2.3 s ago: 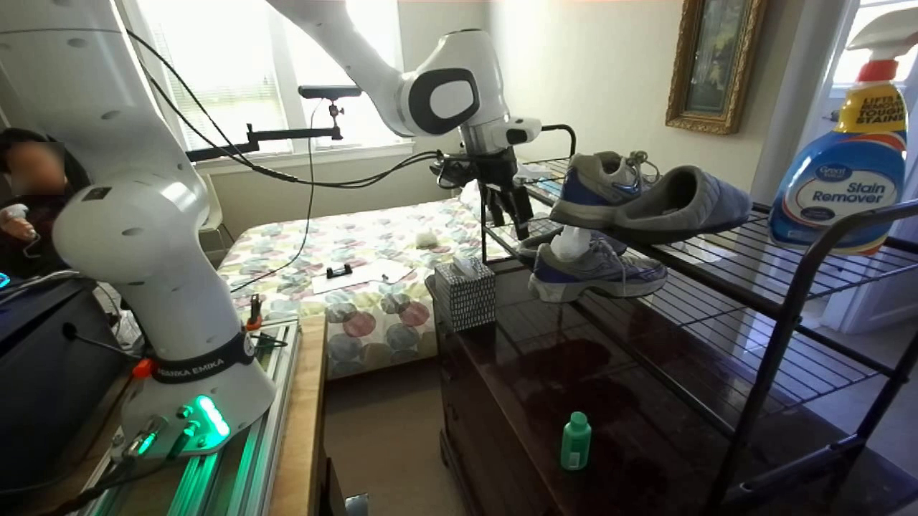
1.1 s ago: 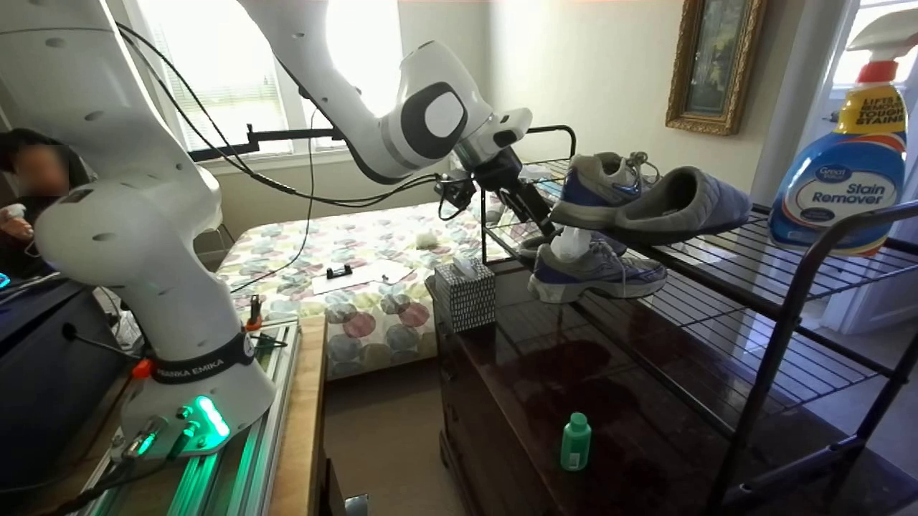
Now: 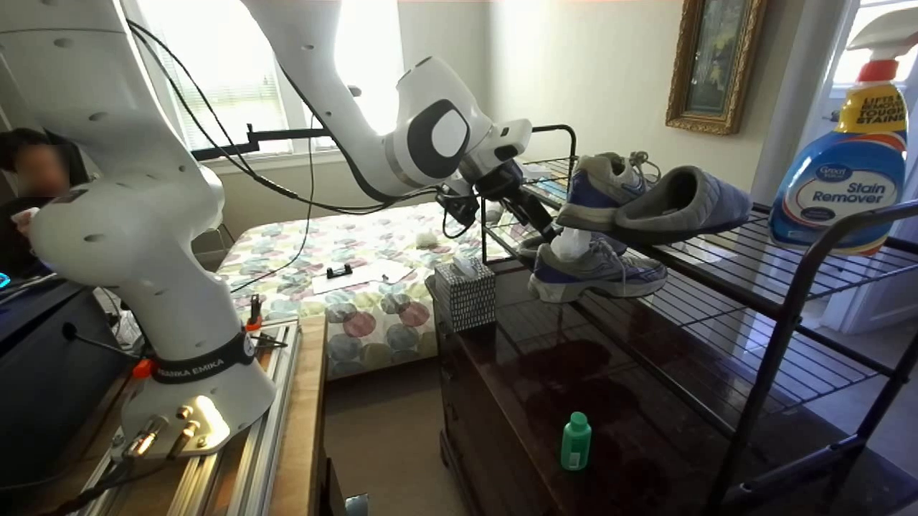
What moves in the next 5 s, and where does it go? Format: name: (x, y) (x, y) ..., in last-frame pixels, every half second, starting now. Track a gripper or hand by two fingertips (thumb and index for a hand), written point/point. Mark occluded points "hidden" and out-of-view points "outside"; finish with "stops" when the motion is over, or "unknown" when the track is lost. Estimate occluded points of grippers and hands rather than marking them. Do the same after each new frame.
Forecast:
operator's hand: (27, 214)/(34, 222) (8, 219)/(17, 230) (19, 214)/(29, 224) (21, 214)/(30, 224) (23, 215)/(32, 224) (20, 212)/(29, 221) (12, 206)/(21, 216) (11, 208)/(21, 218) (17, 211)/(27, 221) (26, 214)/(36, 222) (31, 214)/(41, 223)
gripper: (551, 237)/(527, 223) (549, 244)/(526, 230) (564, 229)/(539, 216) (556, 240)/(533, 227) (560, 233)/(534, 223) (553, 241)/(527, 231) (559, 237)/(535, 225) (569, 229)/(547, 216) (558, 236)/(538, 220) (545, 244)/(525, 228) (545, 240)/(526, 226)

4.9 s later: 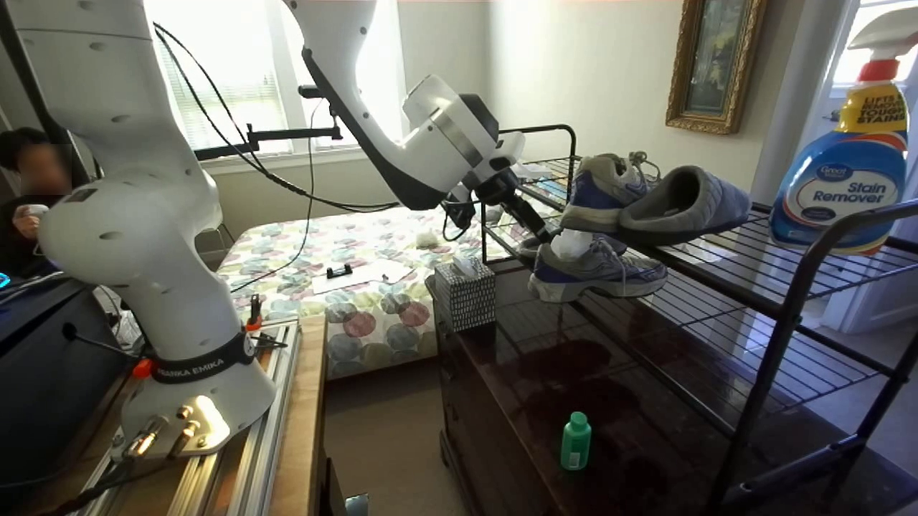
white tissue: (571, 245) (576, 245) (570, 246) (572, 245) (581, 244) (586, 244) (590, 245) stops
gripper: (545, 240)/(526, 225) (545, 245)/(531, 234) (550, 259)/(542, 250) (554, 257)/(549, 245) (566, 254)/(563, 246) (568, 251)/(567, 250) (567, 250)/(567, 250) (573, 240)/(573, 240) (571, 242)/(571, 242) (569, 236)/(569, 236) (540, 234)/(540, 234)

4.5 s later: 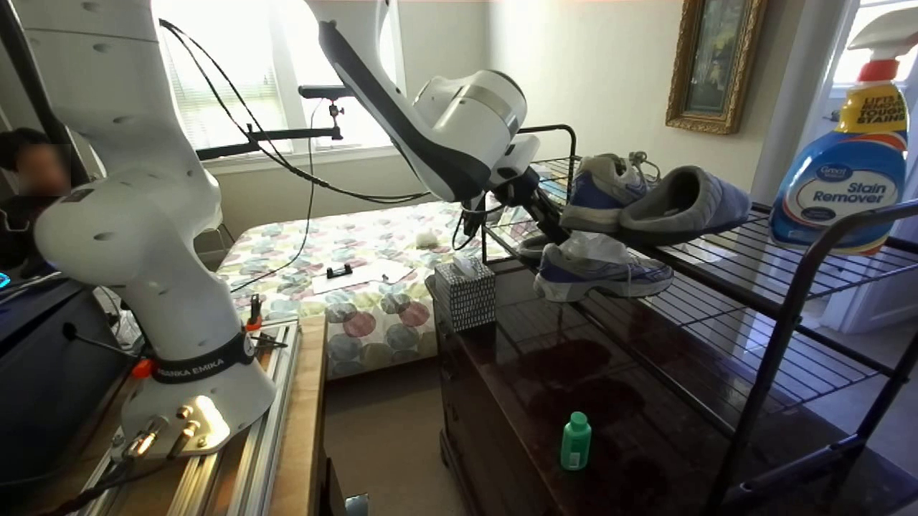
operator's hand: outside outside outside (4, 204)/(10, 214) (10, 205)/(19, 215) (17, 207)/(27, 216) (23, 209)/(34, 218) (28, 215)/(40, 223) (30, 217)/(41, 226) (19, 213)/(30, 222) (19, 212)/(30, 221)
gripper: (567, 235)/(567, 235) (538, 235)/(538, 235) (537, 237)/(536, 235) (537, 231)/(528, 217) (525, 228)/(508, 208) (526, 210)/(507, 193) (531, 223)/(513, 208) (542, 231)/(526, 218) (539, 244)/(526, 230) (538, 252)/(528, 240) (545, 248)/(537, 237)

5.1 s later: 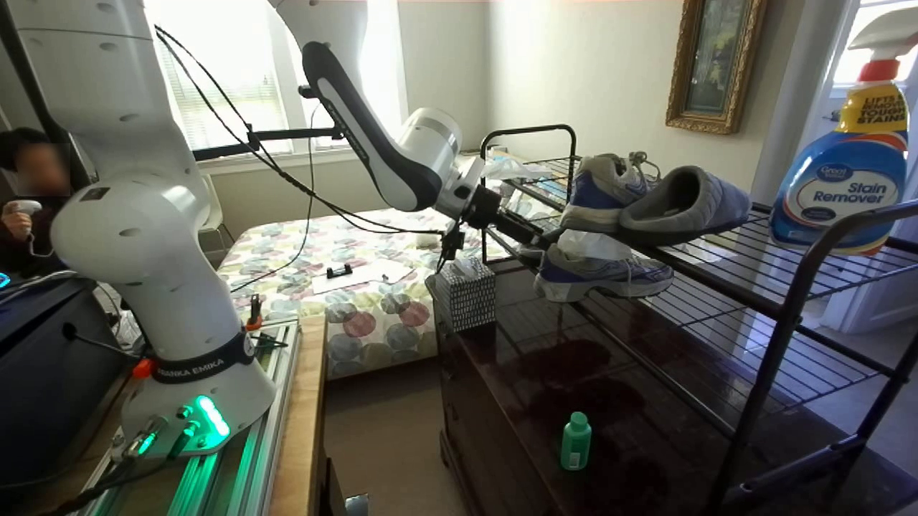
white tissue: (591, 245) (591, 245) (591, 246) (594, 248) (585, 245) (555, 215) (545, 174) (571, 163) (580, 164) (578, 164) (572, 169)
gripper: (548, 246)/(540, 234) (565, 236)/(558, 226) (574, 234)/(570, 230) (573, 238)/(573, 238) (570, 233)/(570, 232) (540, 178)/(540, 178) (536, 140)/(535, 139) (570, 128)/(570, 127) (625, 153)/(625, 153) (620, 167)/(620, 167) (611, 155)/(610, 154)

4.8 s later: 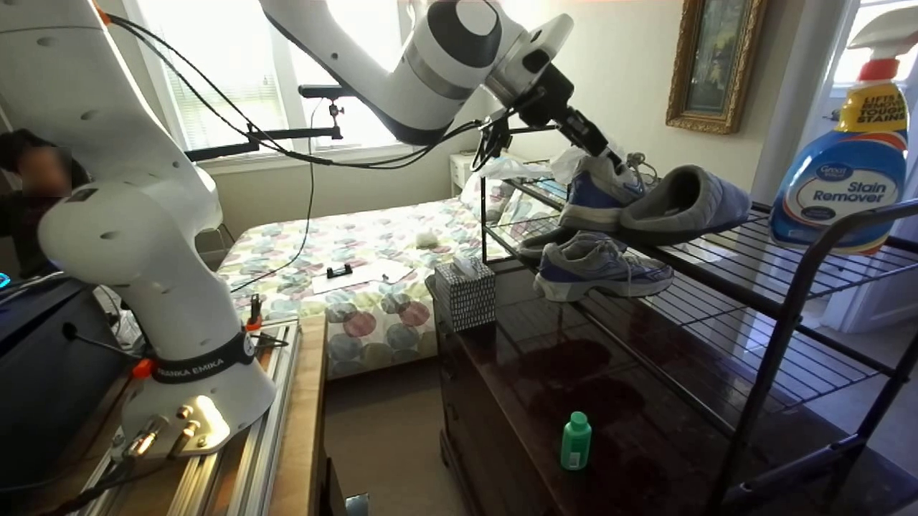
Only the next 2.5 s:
white tissue: (577, 165) (564, 175) (552, 184) (540, 194) (539, 184) (546, 173)
grey and purple sneaker: (610, 193) (608, 195) (606, 197) (602, 199) (594, 188) (597, 179)
gripper: (615, 166)/(614, 165) (598, 139)/(597, 139) (594, 153)/(594, 153) (585, 192)/(584, 191) (598, 187)/(590, 184) (602, 172)/(584, 167)

